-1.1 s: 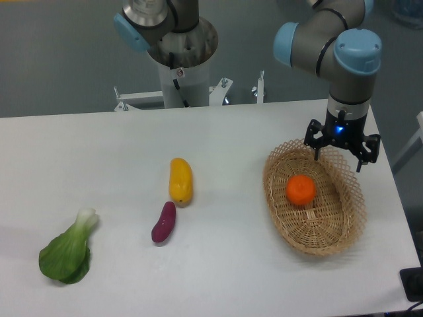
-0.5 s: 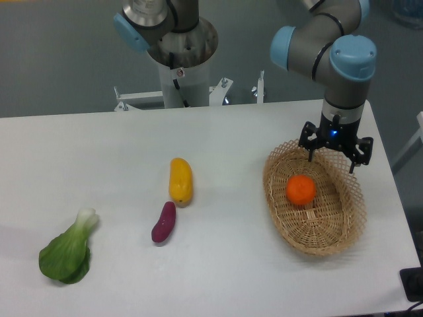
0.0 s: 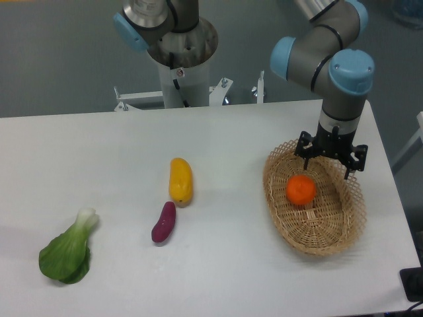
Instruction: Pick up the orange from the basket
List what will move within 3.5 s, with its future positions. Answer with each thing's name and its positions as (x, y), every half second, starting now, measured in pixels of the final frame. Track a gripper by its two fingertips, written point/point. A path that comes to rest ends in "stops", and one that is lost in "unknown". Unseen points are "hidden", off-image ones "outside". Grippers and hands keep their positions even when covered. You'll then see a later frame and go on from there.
orange: (301, 190) (301, 190) (301, 190) (301, 190) (308, 192) (321, 193) (319, 201) (309, 205)
gripper: (344, 177)/(307, 167) (329, 185)/(293, 178) (321, 191)/(286, 184) (322, 192)/(287, 185) (317, 193)/(296, 189) (340, 194)/(317, 191) (327, 204)/(301, 201) (321, 206)/(296, 204)

